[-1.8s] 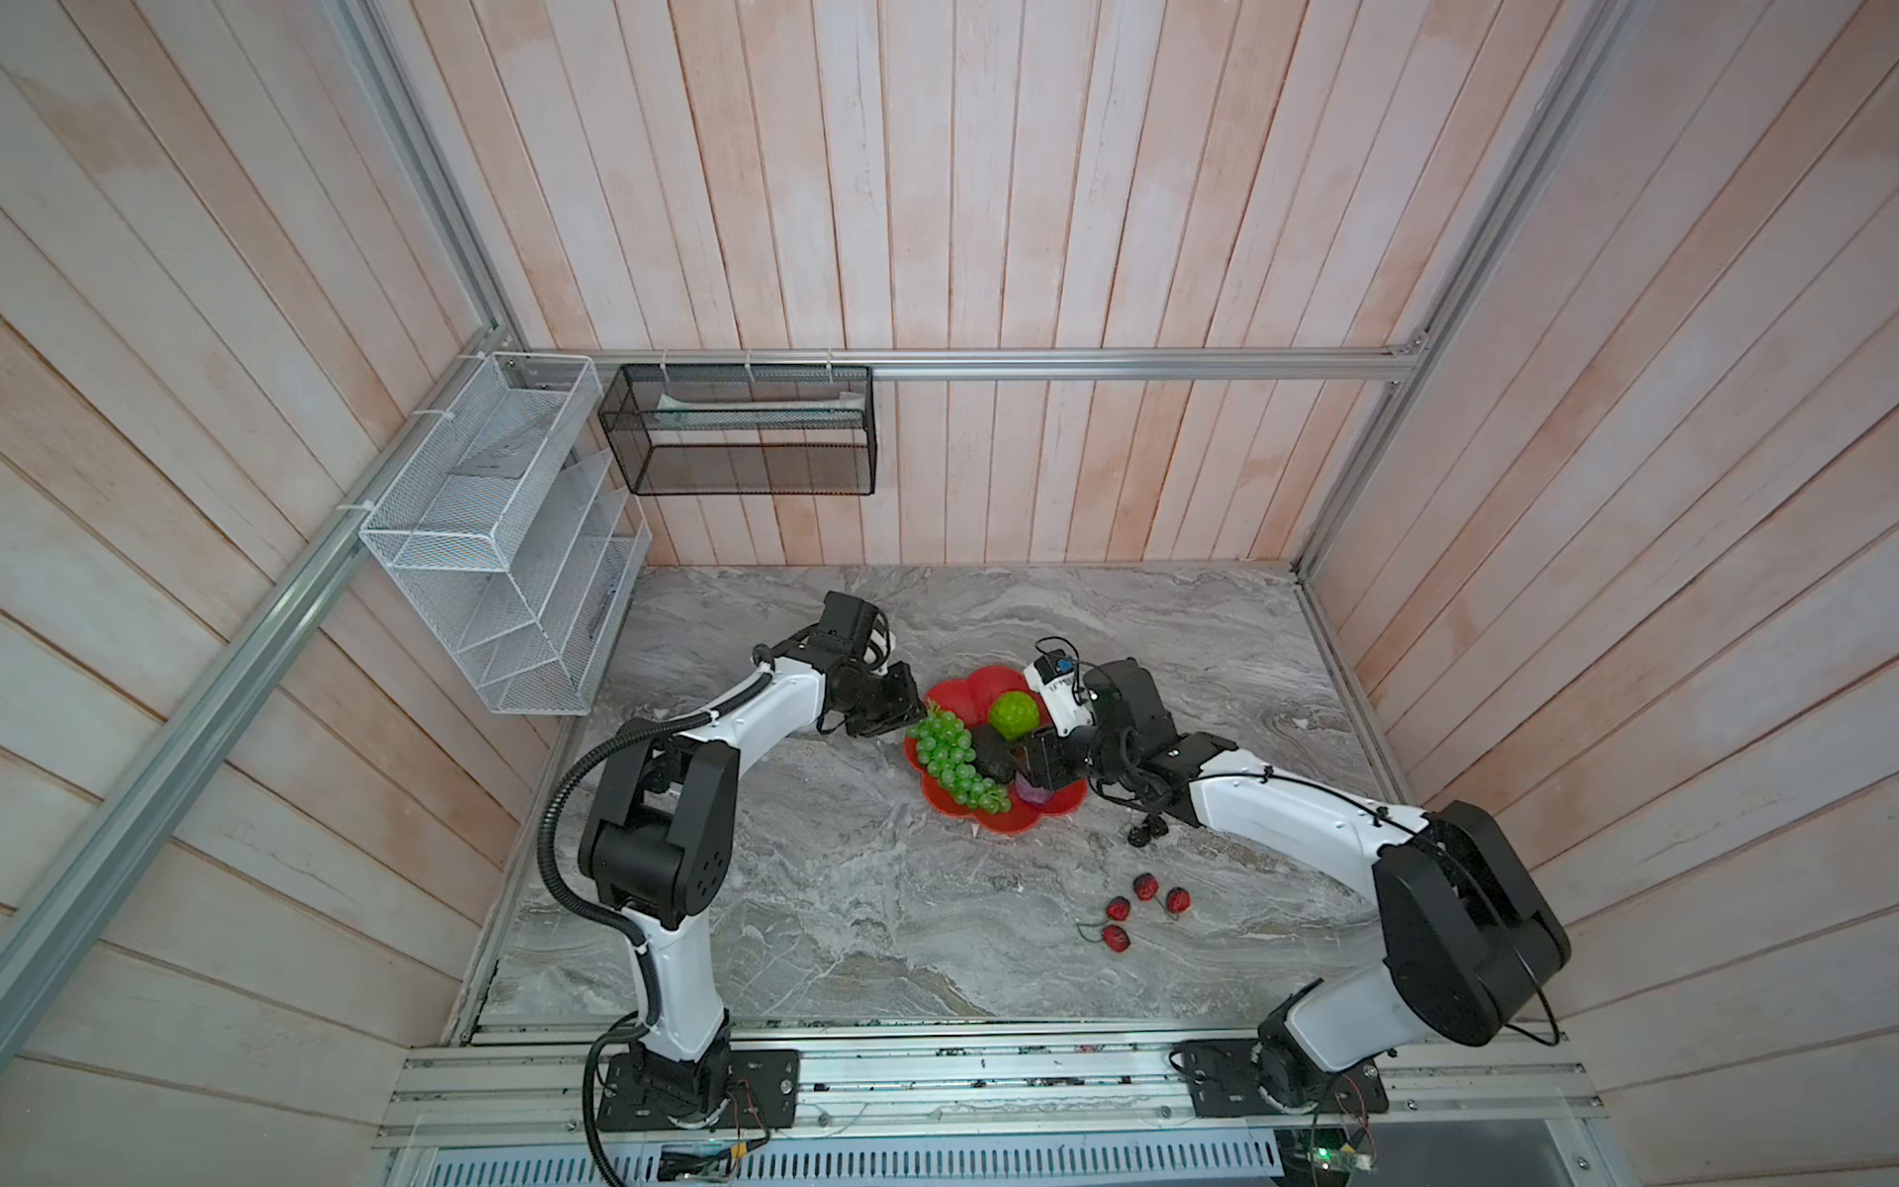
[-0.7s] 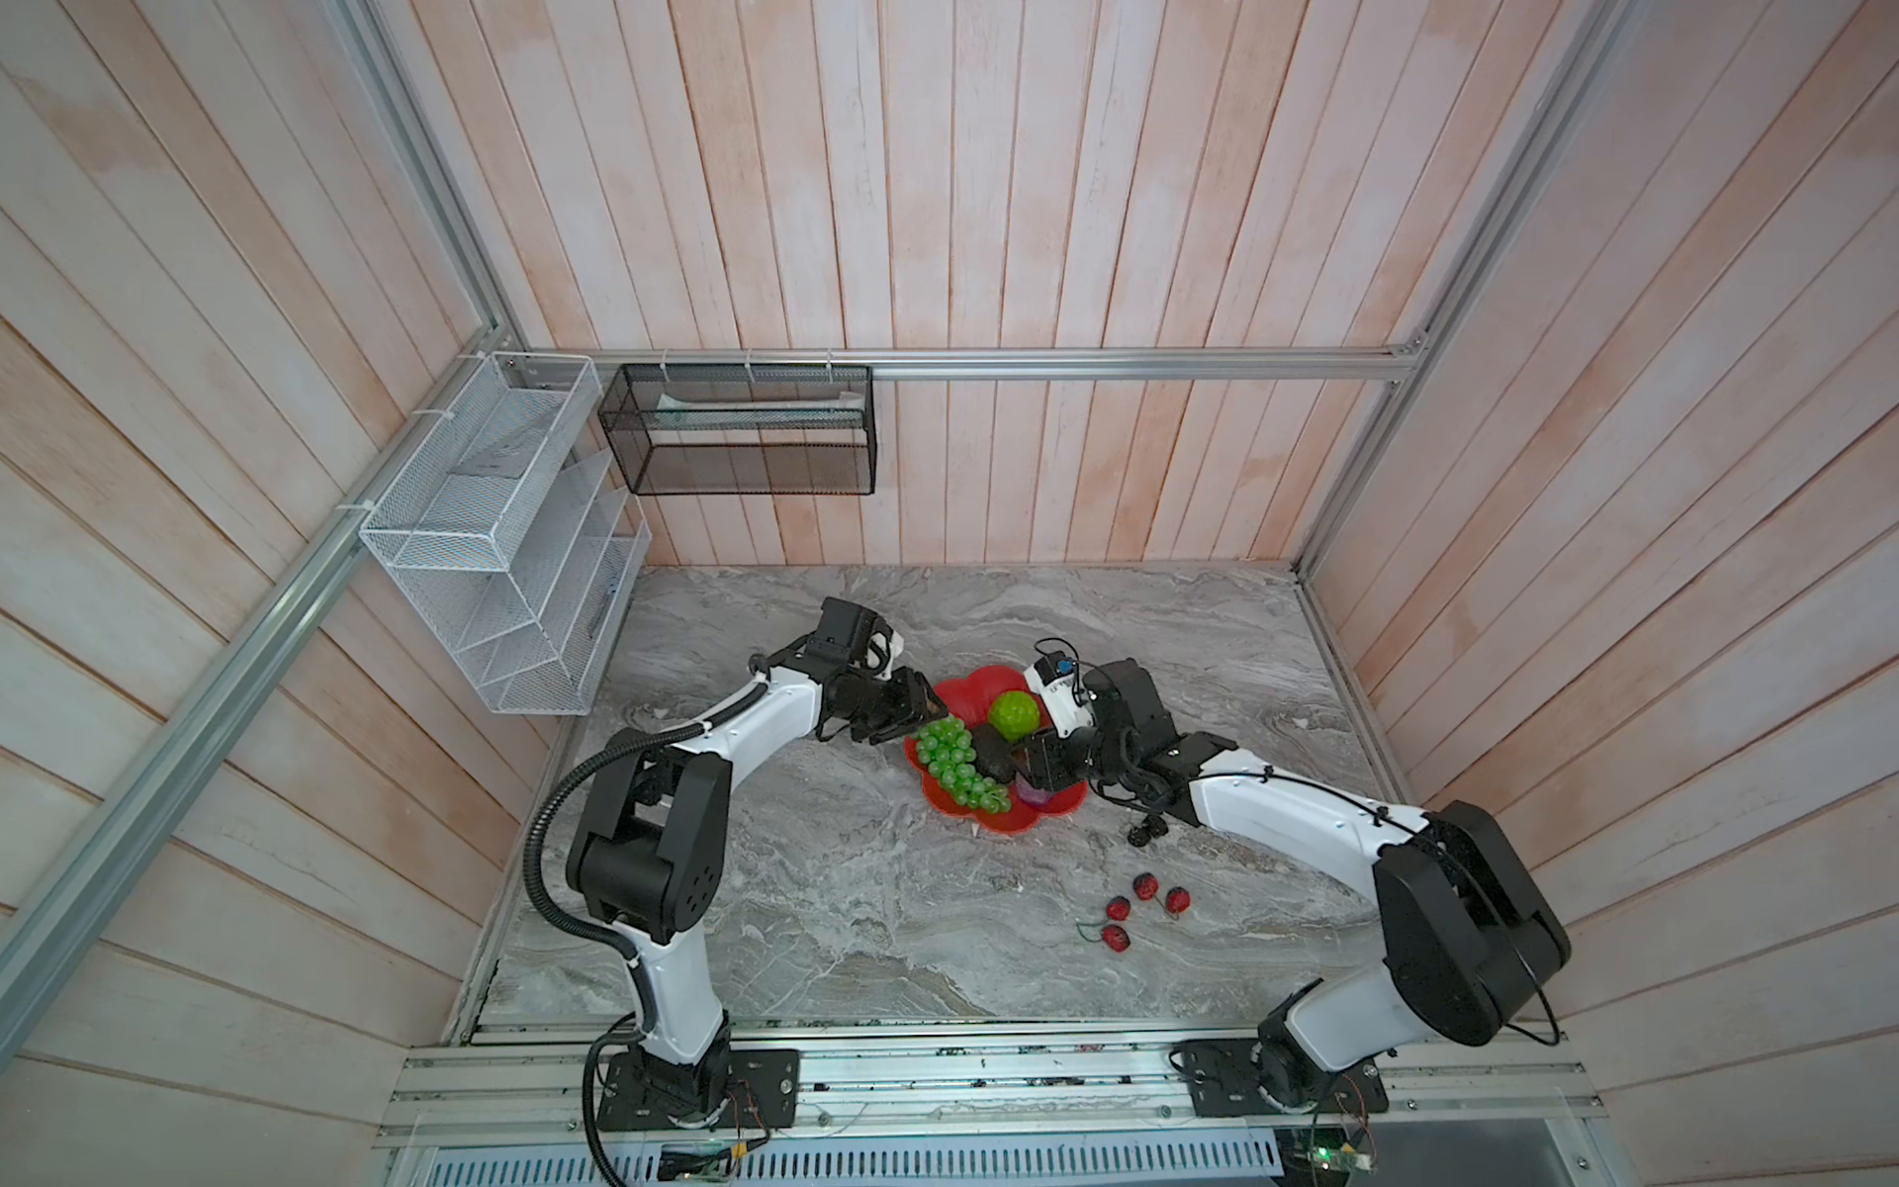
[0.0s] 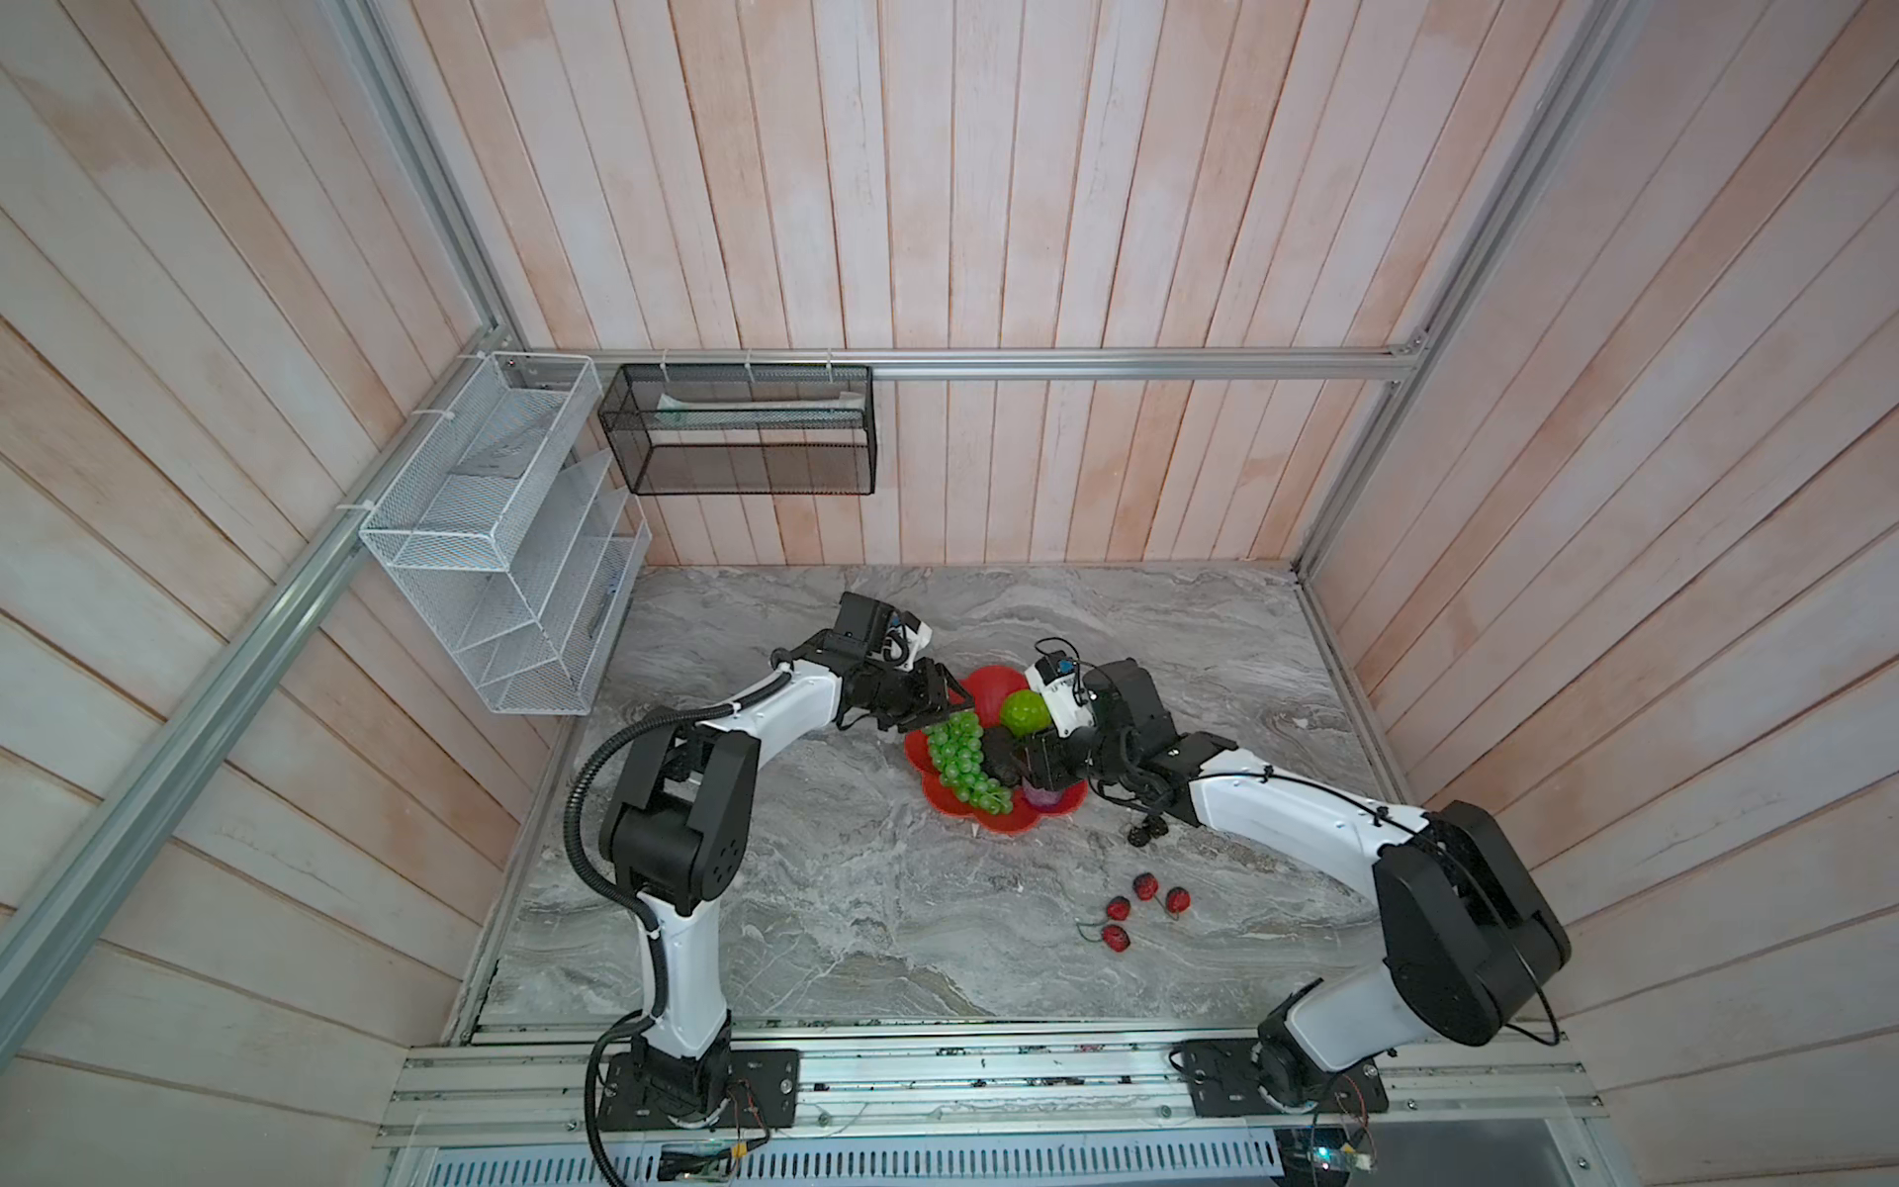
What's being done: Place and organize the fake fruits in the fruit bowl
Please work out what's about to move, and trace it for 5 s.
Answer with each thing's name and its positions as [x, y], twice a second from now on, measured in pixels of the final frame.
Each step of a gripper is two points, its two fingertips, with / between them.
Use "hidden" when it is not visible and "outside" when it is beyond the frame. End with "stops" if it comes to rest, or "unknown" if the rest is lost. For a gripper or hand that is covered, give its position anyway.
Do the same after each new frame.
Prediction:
black cherry pair: [1145, 831] [1145, 831] [1145, 831] [1145, 831] [1142, 831] hidden hidden hidden [1110, 807] stops
robot's left gripper: [951, 714]/[973, 703] [942, 708]/[973, 695] [914, 704]/[948, 696] [905, 724]/[939, 715] [896, 722]/[930, 712] stops
robot's right gripper: [1003, 752]/[1030, 741] [1006, 749]/[1033, 739] [1070, 770]/[1103, 768] [1127, 816]/[1170, 825] [1125, 809]/[1152, 811] [1108, 812]/[1138, 812] [1115, 816]/[1128, 816] [1125, 809]/[1126, 809] [1114, 754]/[1115, 754] [1105, 813]/[1146, 813] [1115, 807]/[1136, 808]

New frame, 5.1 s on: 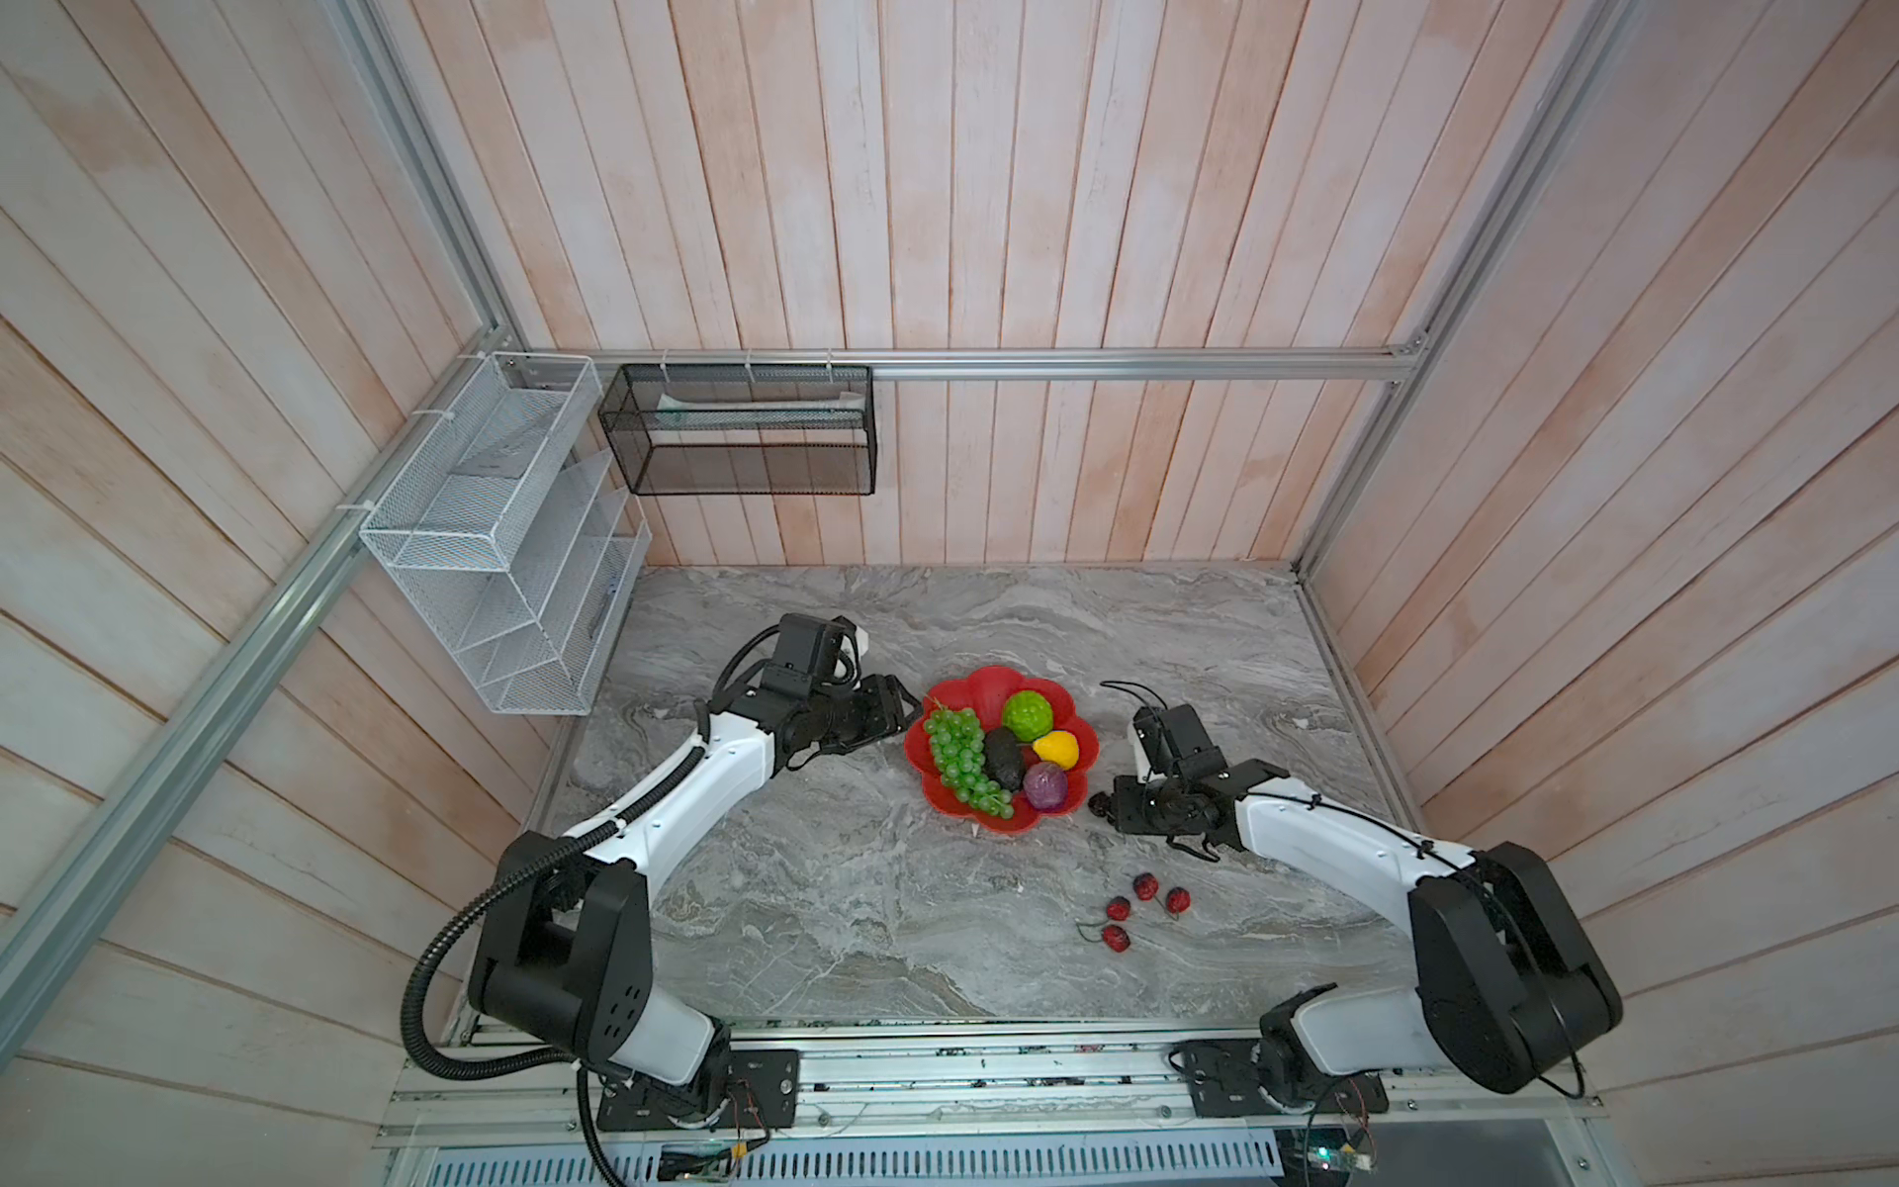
black cherry pair: [1110, 807] [1117, 807] [1119, 812] hidden hidden hidden hidden hidden [1012, 792] stops
robot's right gripper: [1114, 808]/[1133, 809] [1118, 812]/[1119, 812] [1124, 802]/[1126, 802] [1081, 813]/[1112, 808] [1093, 808]/[1114, 803] [1108, 801]/[1108, 801] [1116, 775]/[1117, 775] [1063, 722]/[1064, 722] [1011, 774]/[1011, 774] [1008, 786]/[1020, 783] [1031, 750]/[1048, 745]

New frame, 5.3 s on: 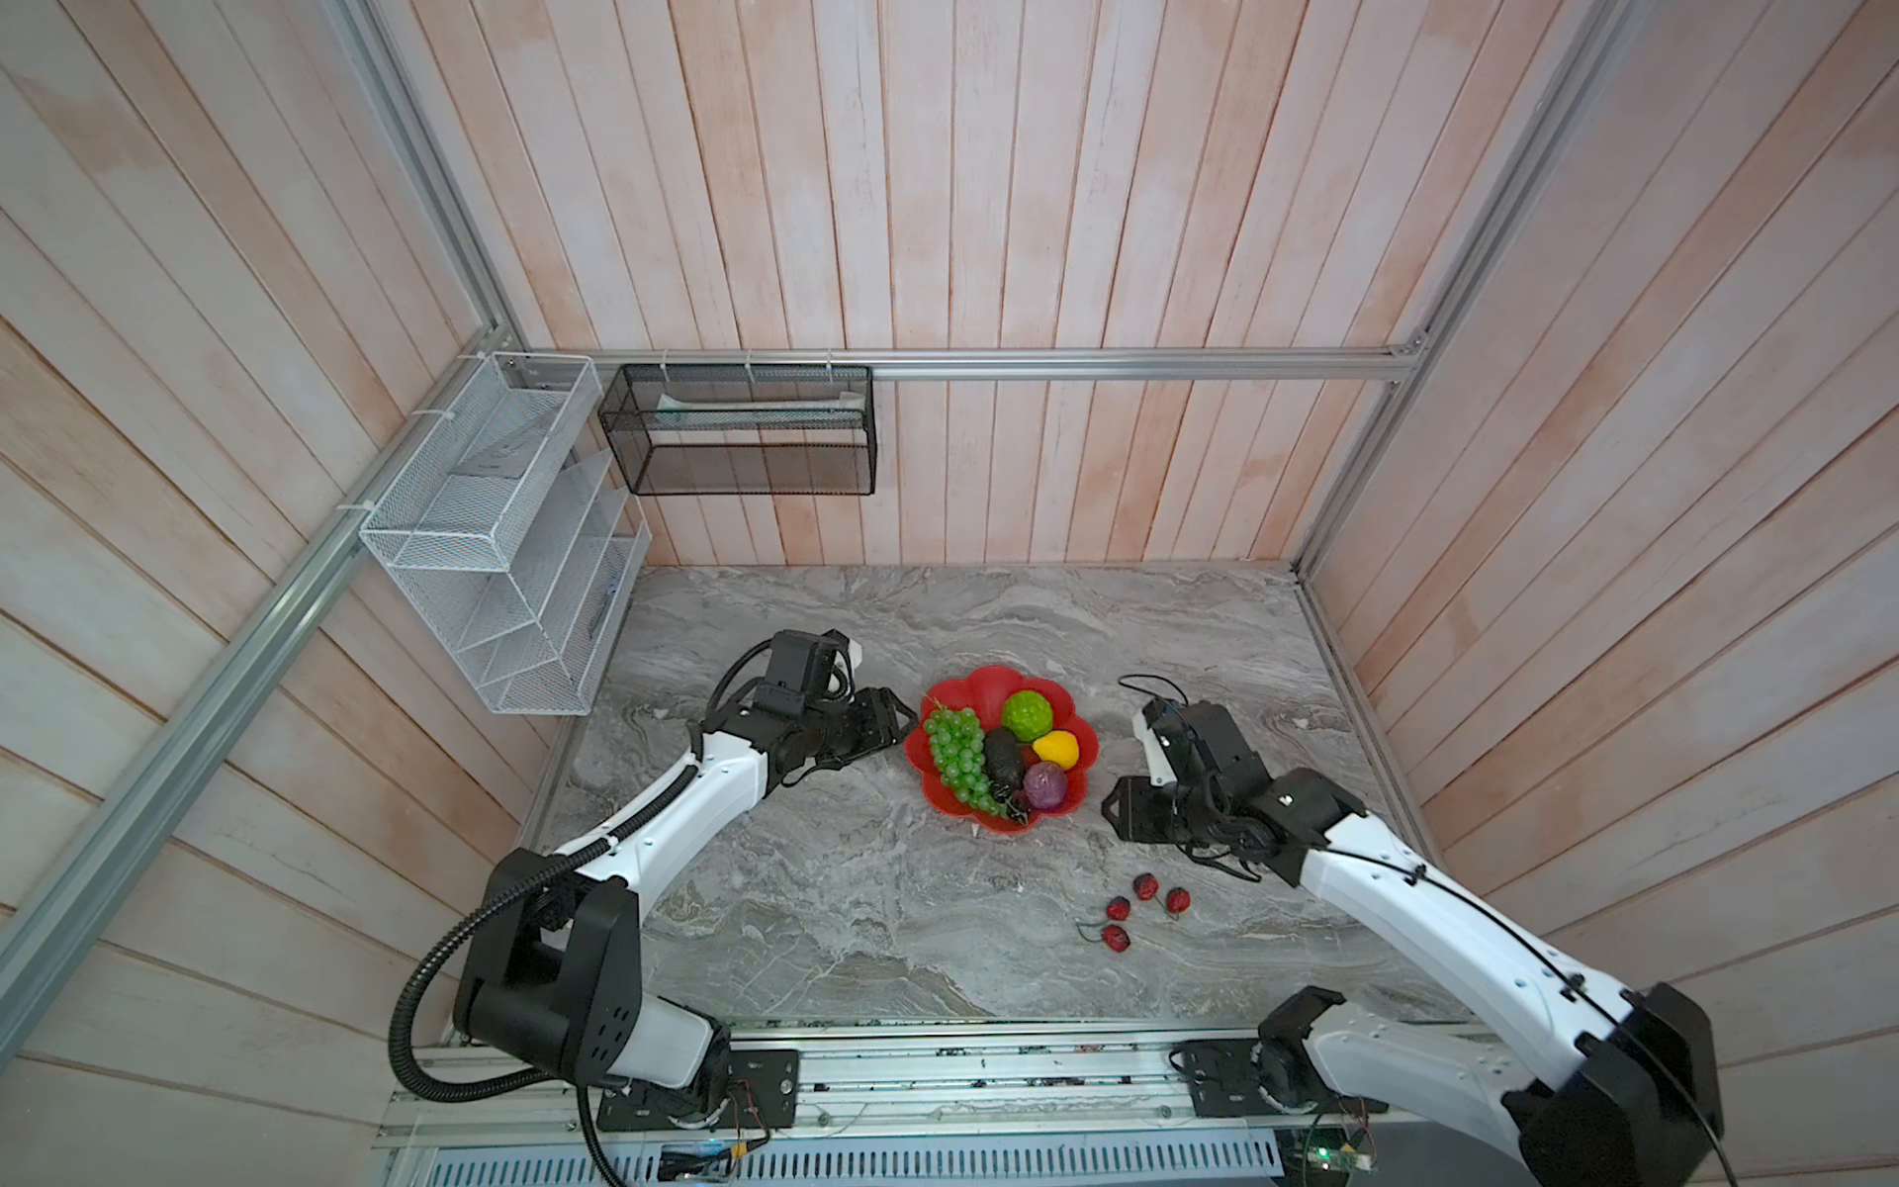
red cherry pair: [1160, 893] [1160, 893] [1160, 893] [1160, 893] [1161, 893] [1166, 893] [1169, 889] [1144, 800] [1044, 785] [998, 790] [997, 803]
robot's right gripper: [1104, 807]/[1133, 809] [1148, 852]/[1185, 867] [1142, 853]/[1172, 865] [1156, 880]/[1185, 897] [1149, 906]/[1181, 931] [1160, 905]/[1172, 916] [1167, 907]/[1168, 907] [1152, 816]/[1152, 817] [1005, 773]/[1006, 773] [1002, 794]/[1003, 794] [1005, 787]/[1022, 782]

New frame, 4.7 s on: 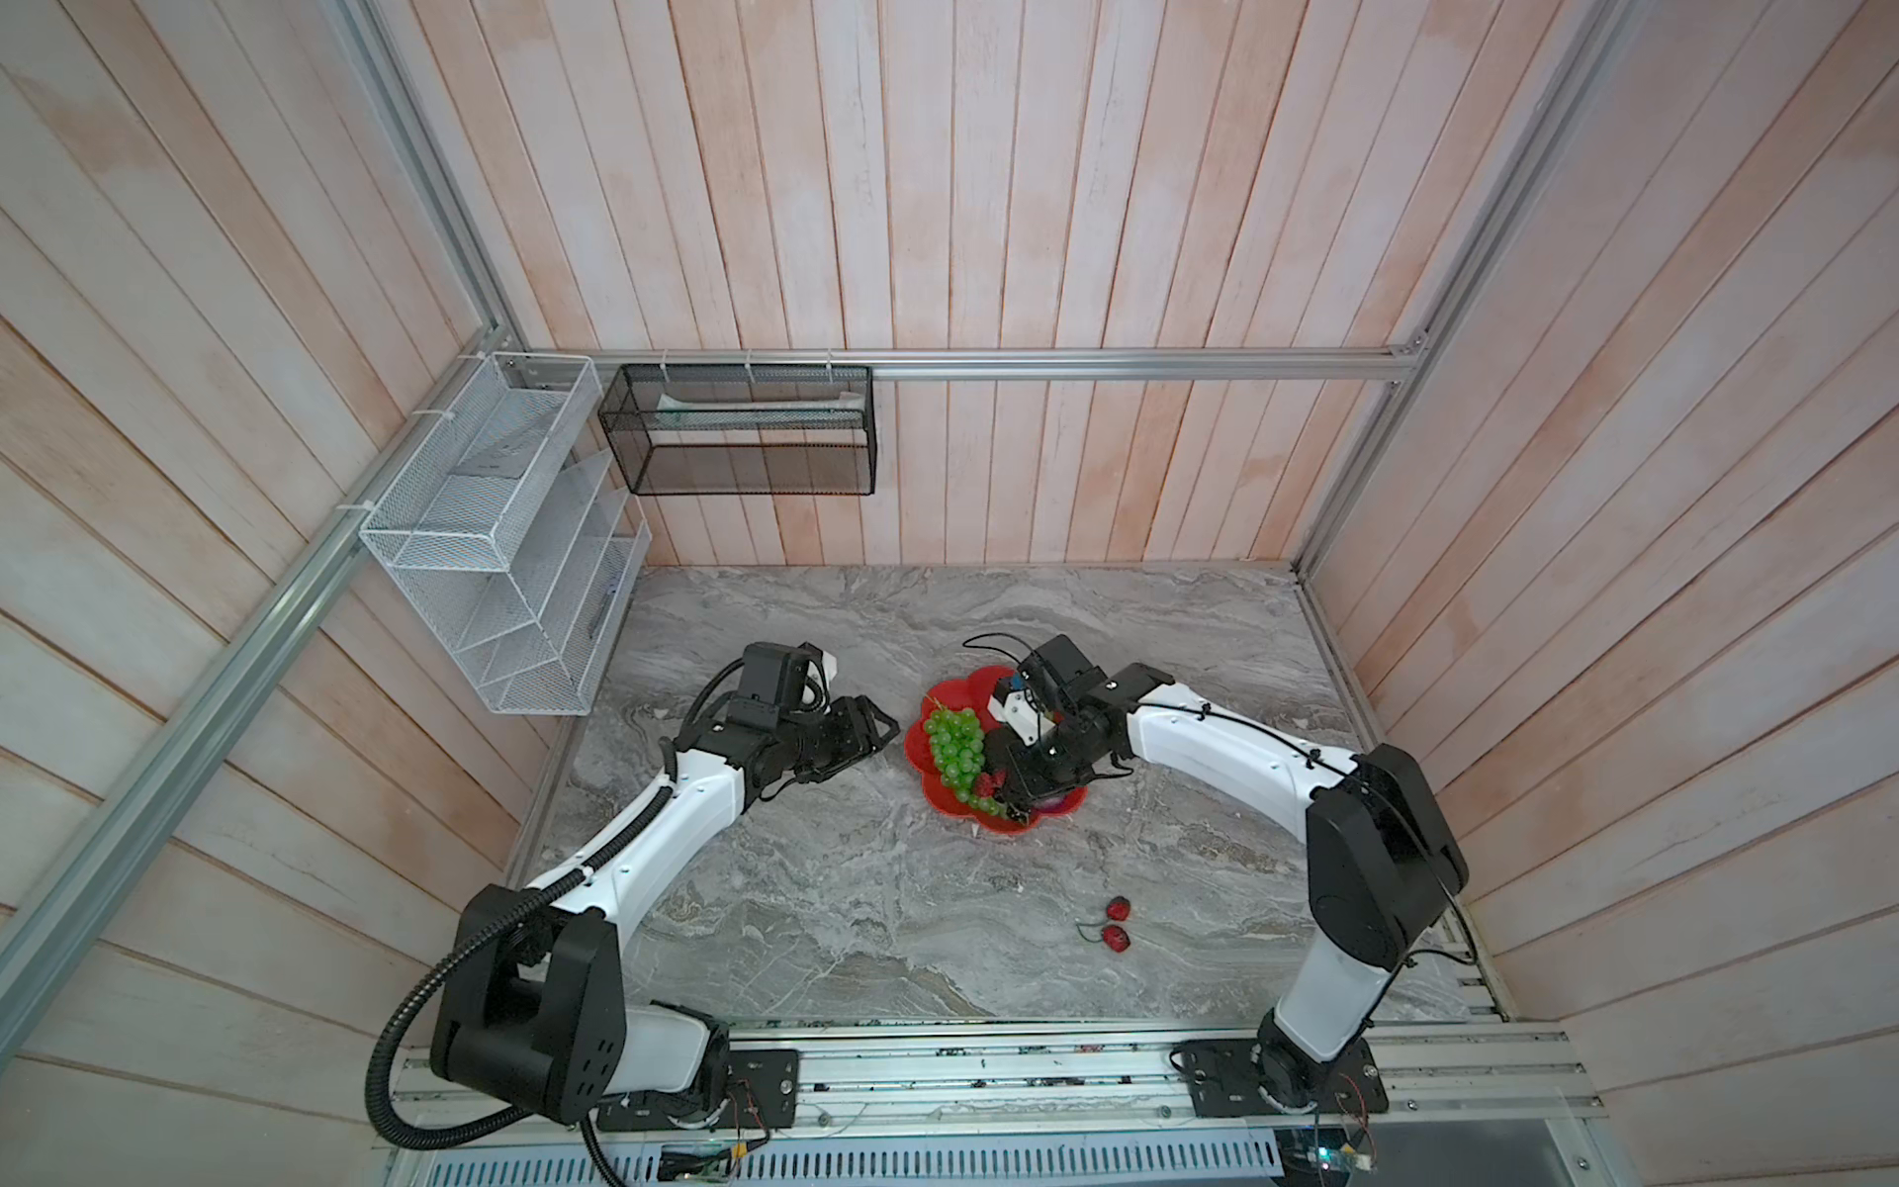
robot's right gripper: [1003, 796]/[1013, 793] [1009, 770]/[1028, 763] [1073, 835]/[1102, 831] [1053, 925]/[1079, 918] [1076, 937]/[1095, 933] [1065, 932]/[1078, 929] [1068, 925]/[1069, 924] [1041, 893]/[1074, 883] [1058, 919]/[1097, 903] [1057, 924]/[1084, 913] [1066, 916]/[1068, 915]

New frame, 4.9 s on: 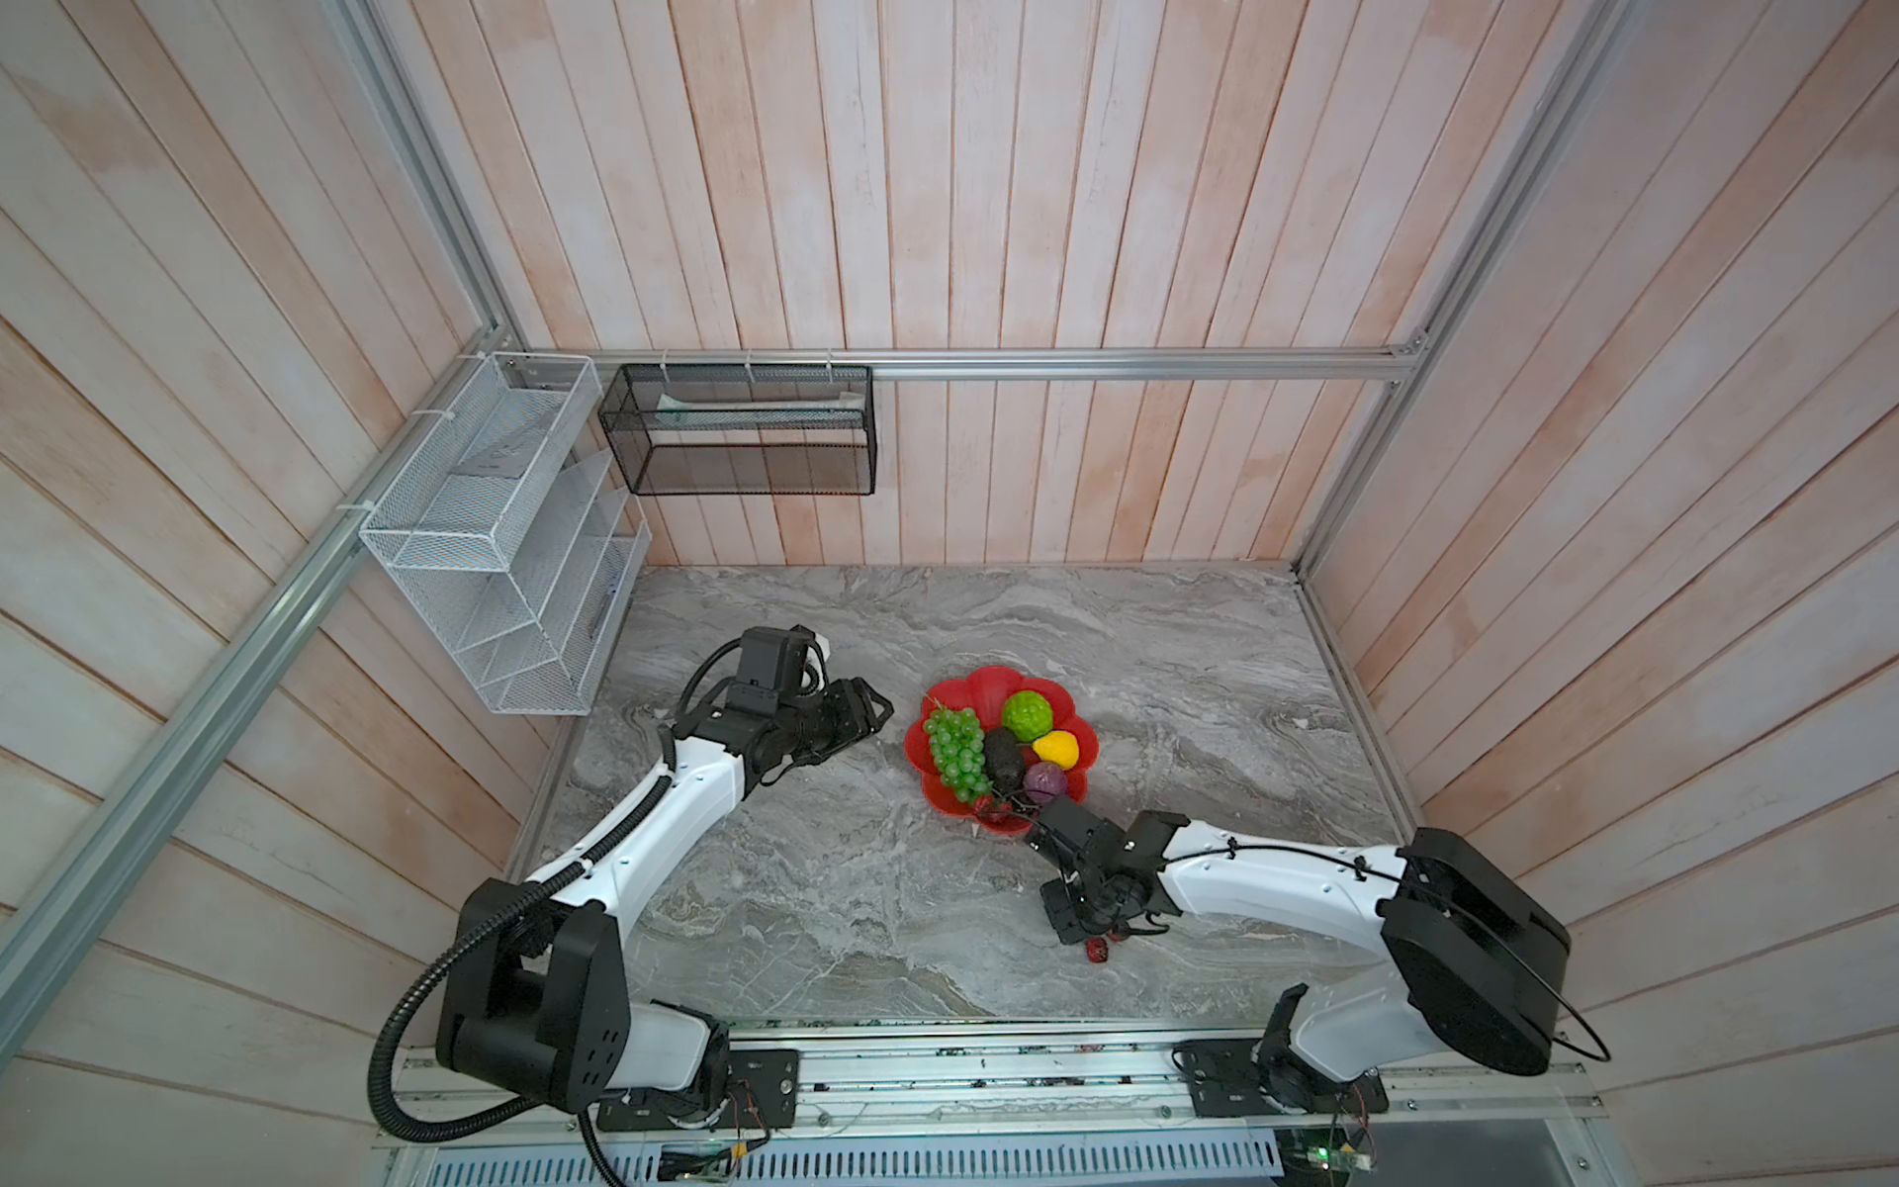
red cherry pair: [1104, 938] [1101, 944] [1076, 847] [1026, 792] [1005, 772] stops
robot's left gripper: [856, 728]/[891, 709] [856, 728]/[891, 709] [855, 728]/[890, 708] [852, 729]/[887, 709] [850, 720]/[885, 700] [850, 714]/[886, 693] [846, 717]/[885, 696] [803, 696]/[859, 676] [694, 767]/[768, 753] [689, 732]/[761, 721] [684, 725]/[756, 713]
robot's right gripper: [1064, 919]/[1074, 915] [1071, 913]/[1072, 913] [1040, 815]/[1040, 814] [998, 747]/[998, 747] [984, 744]/[984, 744] [983, 735]/[988, 732] [989, 730]/[1001, 724] [1069, 658]/[1136, 645] [1207, 703]/[1281, 707] [1214, 719]/[1286, 726] [1208, 718]/[1278, 722]

